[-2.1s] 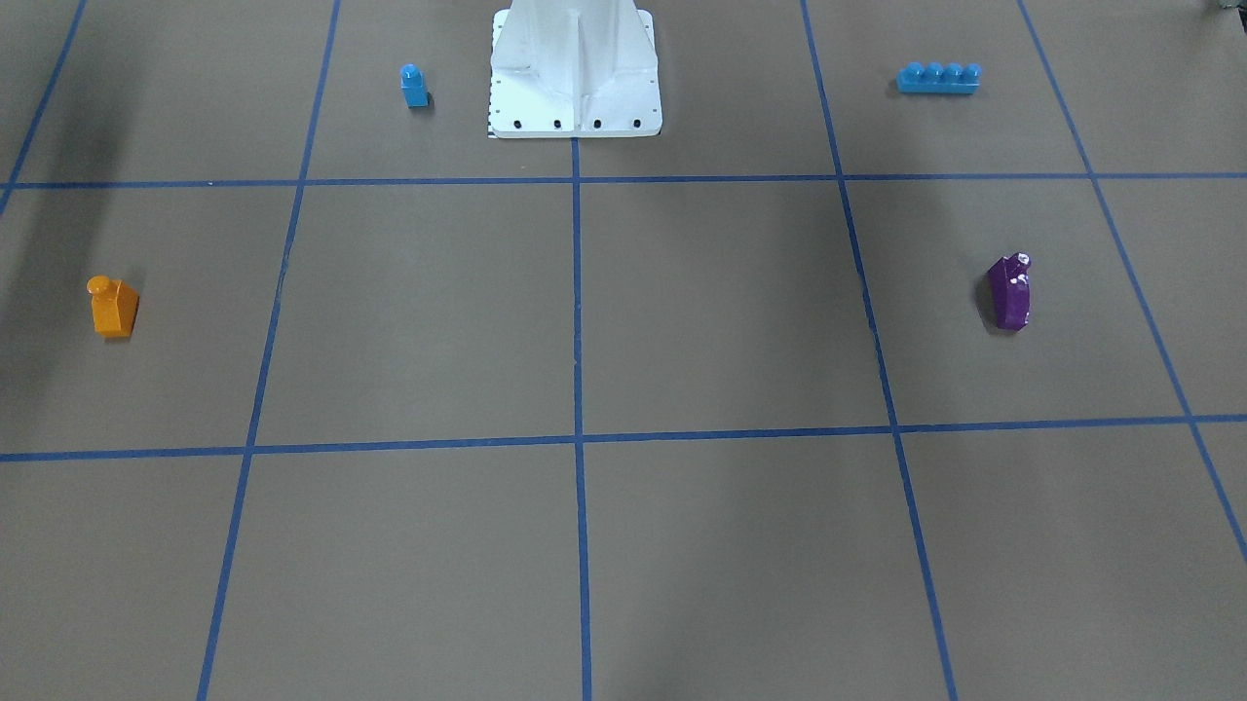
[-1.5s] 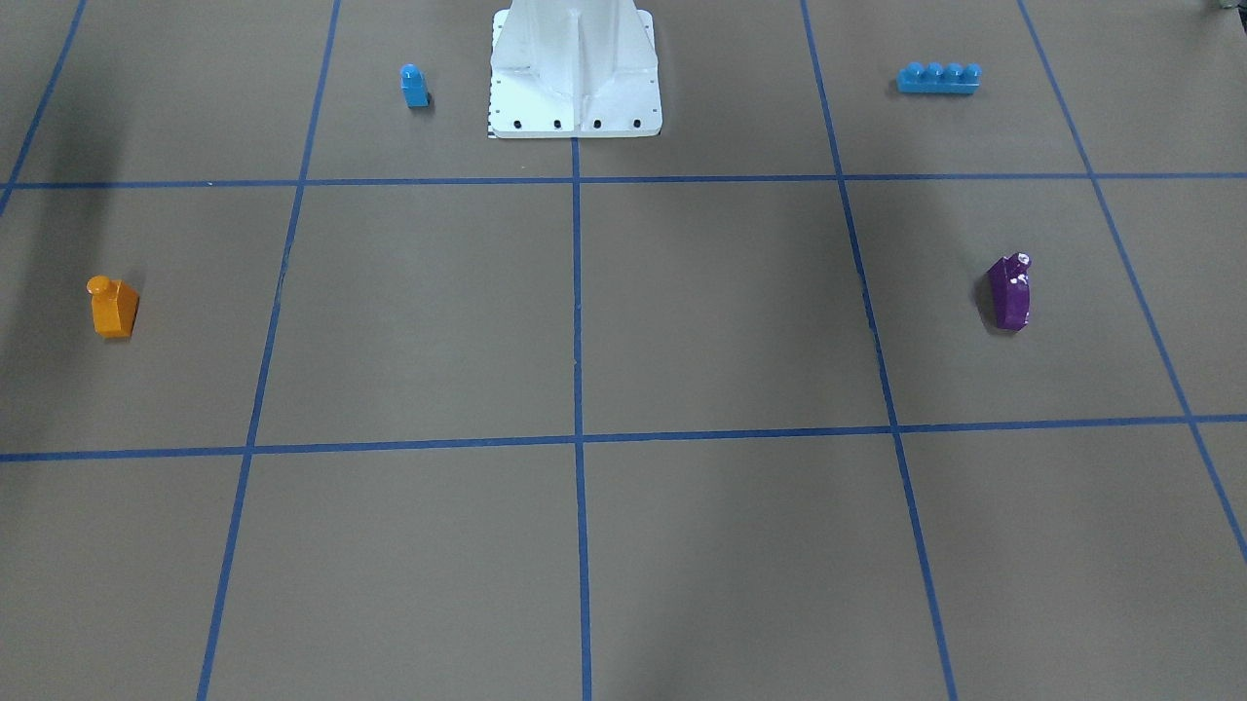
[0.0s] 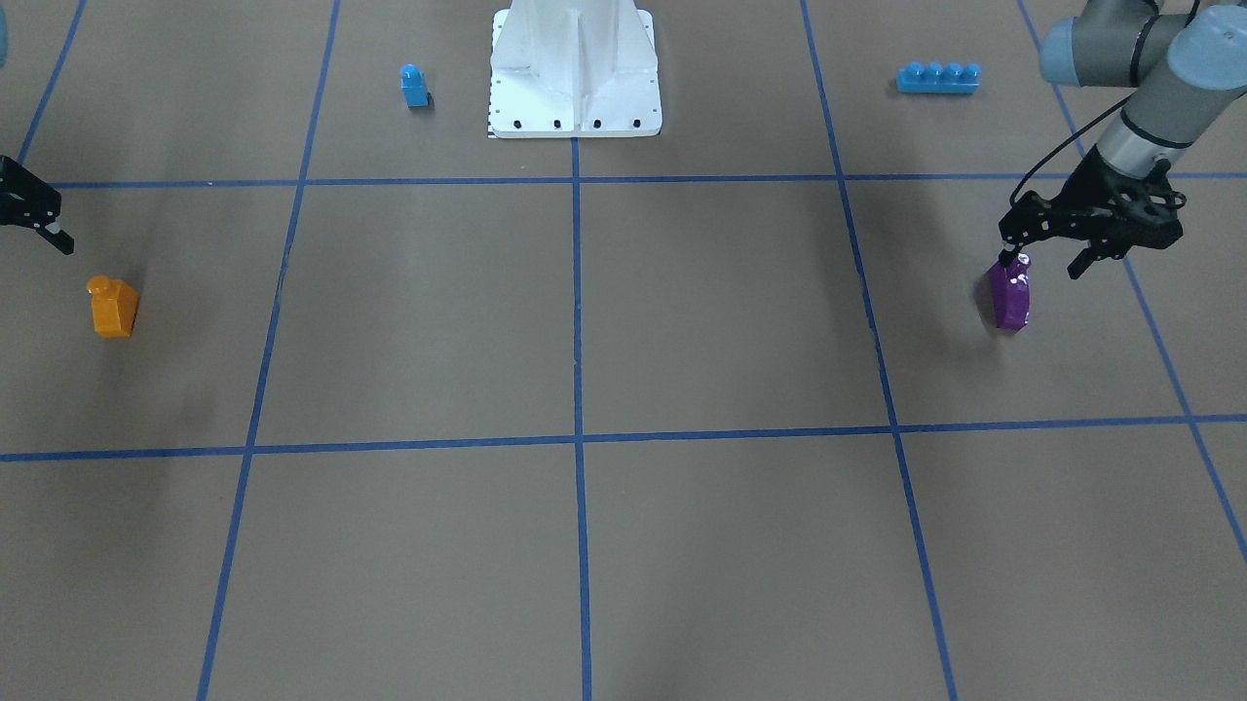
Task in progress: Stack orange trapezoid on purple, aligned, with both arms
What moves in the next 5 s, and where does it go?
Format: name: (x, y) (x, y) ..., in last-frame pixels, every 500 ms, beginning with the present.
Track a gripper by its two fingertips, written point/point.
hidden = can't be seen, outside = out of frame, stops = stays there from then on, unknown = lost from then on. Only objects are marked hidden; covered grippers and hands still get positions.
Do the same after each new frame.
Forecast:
purple trapezoid block: (1009, 292) (1009, 292) (1009, 292) (1007, 292) (989, 293) (877, 286) (765, 279) (686, 289) (612, 301) (584, 306) (583, 306)
robot's left gripper: (1064, 278)/(1000, 266) (1046, 280)/(987, 271) (1029, 281)/(983, 274) (1024, 282)/(988, 276) (1006, 282)/(983, 278) (953, 274)/(929, 269) (796, 265)/(772, 261) (640, 281)/(616, 279) (597, 291)/(574, 290) stops

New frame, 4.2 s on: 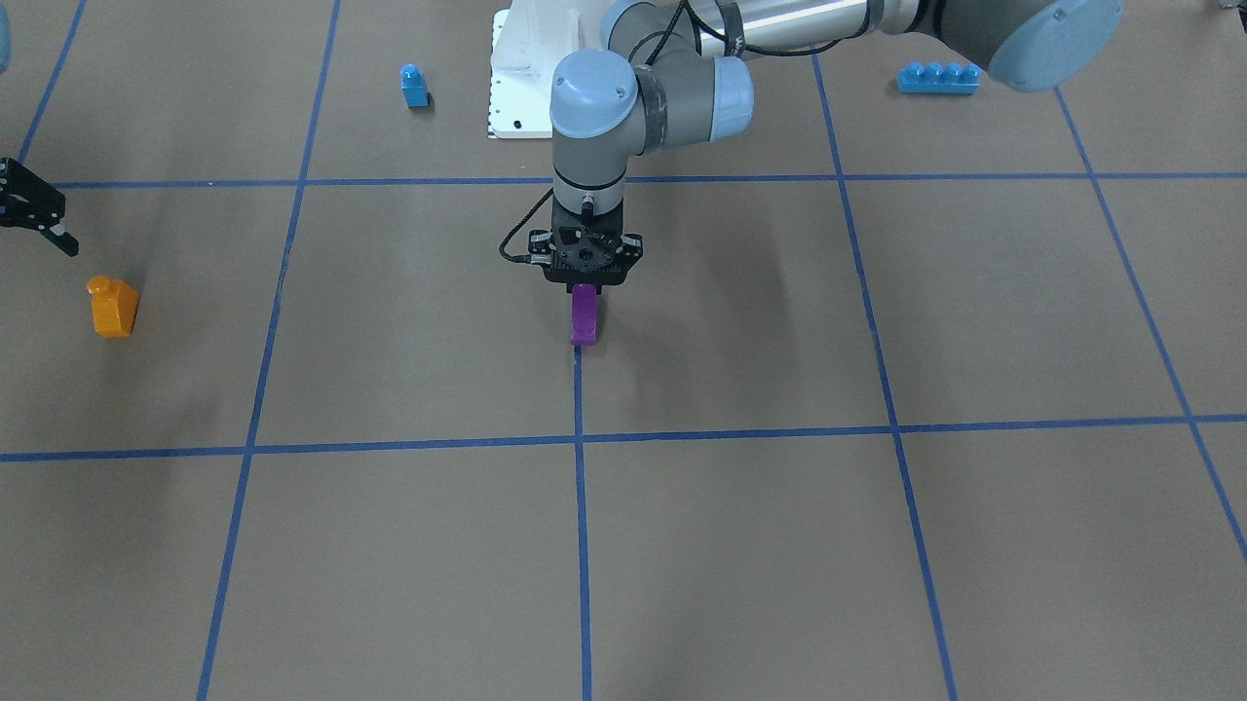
robot's left gripper: (596, 291)/(572, 290) (597, 292)/(574, 291) (593, 289)/(569, 288) (592, 287)/(568, 286) (591, 285)/(566, 283) (609, 280)/(544, 274) (699, 271)/(630, 255) (946, 285)/(869, 255) (1059, 286)/(978, 252) stops
robot's right gripper: (72, 253)/outside (71, 254)/outside (72, 253)/outside (72, 253)/outside (71, 254)/outside (71, 254)/outside (57, 243)/outside (80, 259)/(6, 268) (108, 286)/(37, 296) (126, 292)/(59, 301) (125, 299)/(96, 303)

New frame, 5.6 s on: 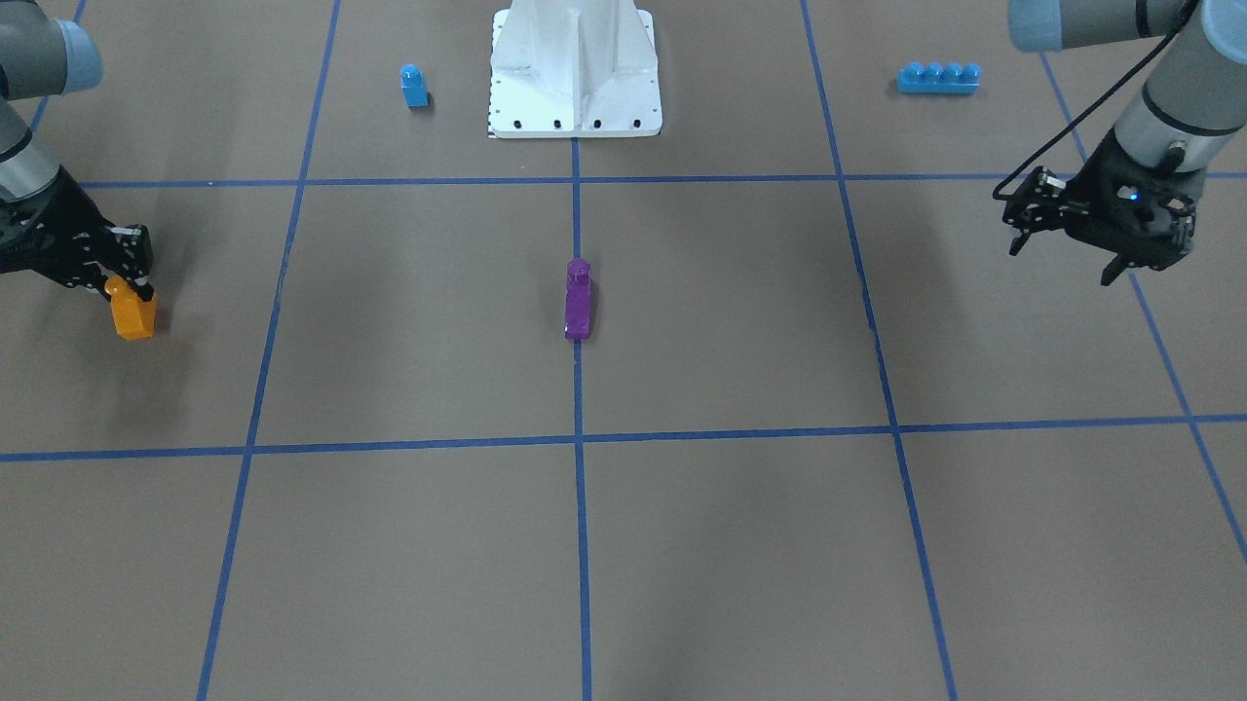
orange trapezoid block: (131, 310) (223, 311) (339, 296) (458, 279) (566, 263) (571, 259) (572, 261) (572, 264) stops
robot's left gripper: (1096, 282)/(1012, 253) (1205, 272)/(1115, 254) (1243, 240)/(1160, 219) outside/(1191, 192) stops
robot's right gripper: (148, 300)/(122, 304) (246, 300)/(216, 302) (414, 264)/(385, 264) (533, 254)/(505, 253) (579, 257)/(552, 256) (583, 256)/(557, 255) (582, 257)/(556, 256) (582, 259)/(556, 258) (588, 262)/(563, 261) stops

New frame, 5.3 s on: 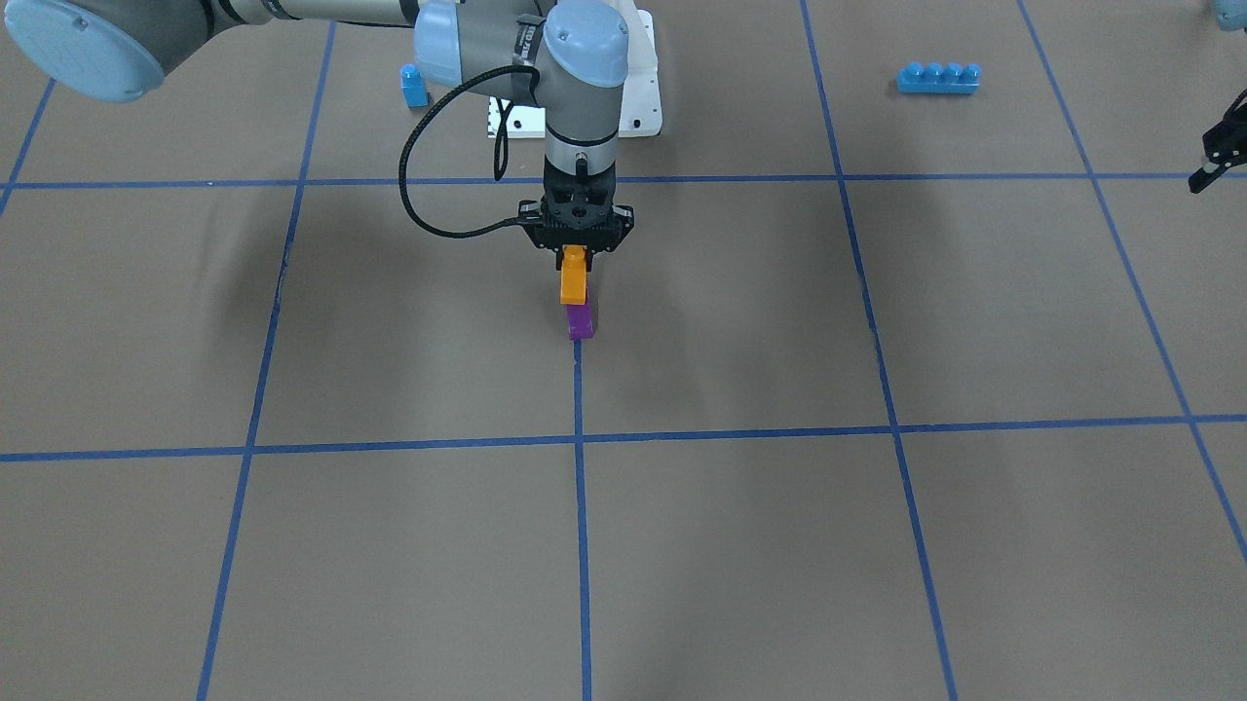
robot's left gripper: outside/(1194, 190) outside/(1194, 190) outside/(1194, 190) outside/(1195, 190) outside/(1224, 202) outside outside stops
robot's right gripper: (583, 271)/(558, 270) (590, 271)/(564, 272) (611, 264)/(553, 267) (588, 255)/(517, 261) (426, 261)/(340, 272) (172, 292)/(71, 315) outside outside outside stops

